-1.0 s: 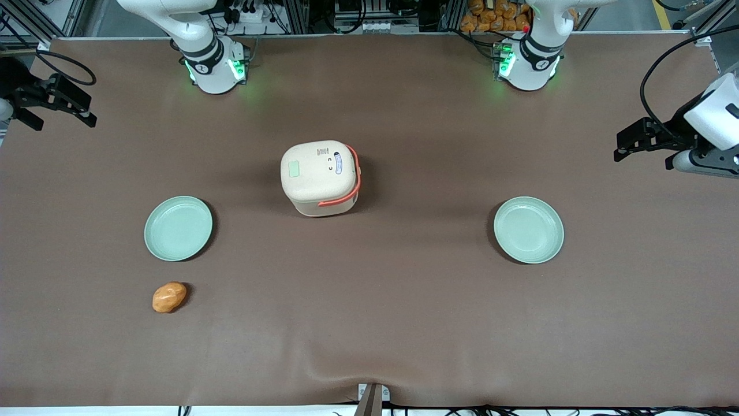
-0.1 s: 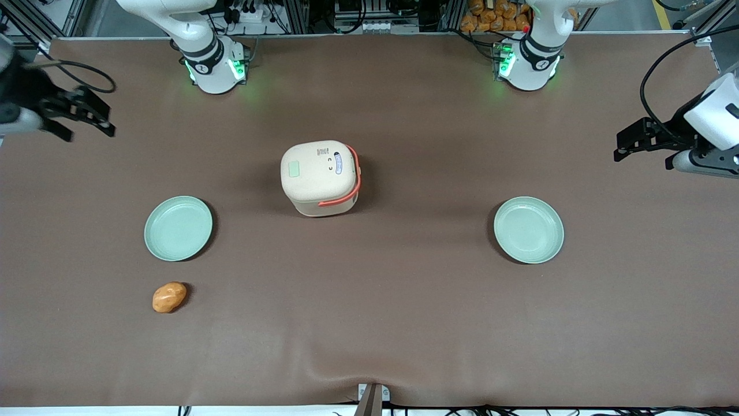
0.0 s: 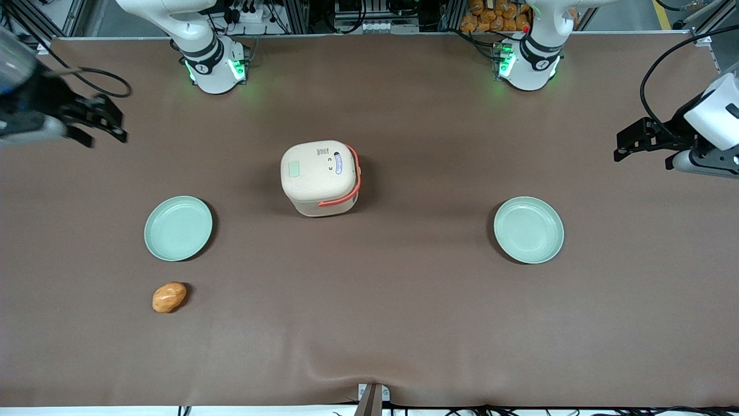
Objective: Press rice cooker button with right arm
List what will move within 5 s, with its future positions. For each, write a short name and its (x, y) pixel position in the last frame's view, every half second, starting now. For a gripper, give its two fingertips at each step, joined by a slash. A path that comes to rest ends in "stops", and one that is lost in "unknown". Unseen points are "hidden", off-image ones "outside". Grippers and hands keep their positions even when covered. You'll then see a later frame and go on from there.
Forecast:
cream rice cooker lid: (319, 170) (319, 170) (319, 170) (319, 170) (319, 170) (319, 170) (319, 170) (319, 169) (345, 148) stops
gripper: (91, 143)/(124, 138) (181, 167)/(181, 167) (249, 175)/(249, 175) (284, 168)/(284, 168) (288, 169)/(289, 169) (292, 168)/(292, 168) (294, 170)/(294, 170) (289, 167)/(289, 167) (243, 157)/(251, 157) (128, 159)/(168, 159) (48, 146)/(96, 145)

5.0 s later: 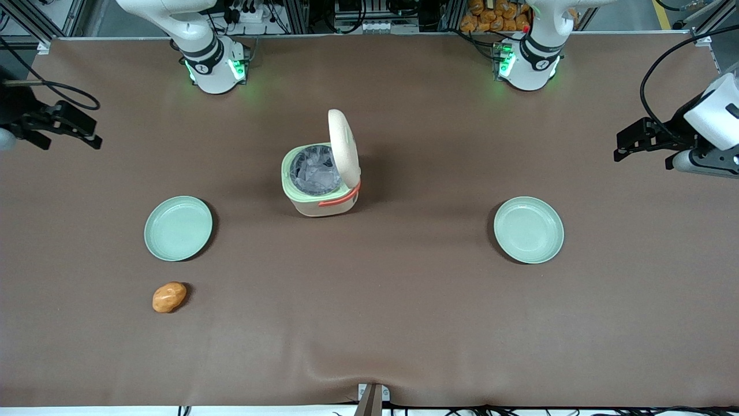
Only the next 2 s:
gripper: (50, 146)/(98, 145) (29, 146)/(77, 142) (29, 140)/(78, 136) (35, 132)/(83, 128) (34, 132)/(83, 128)

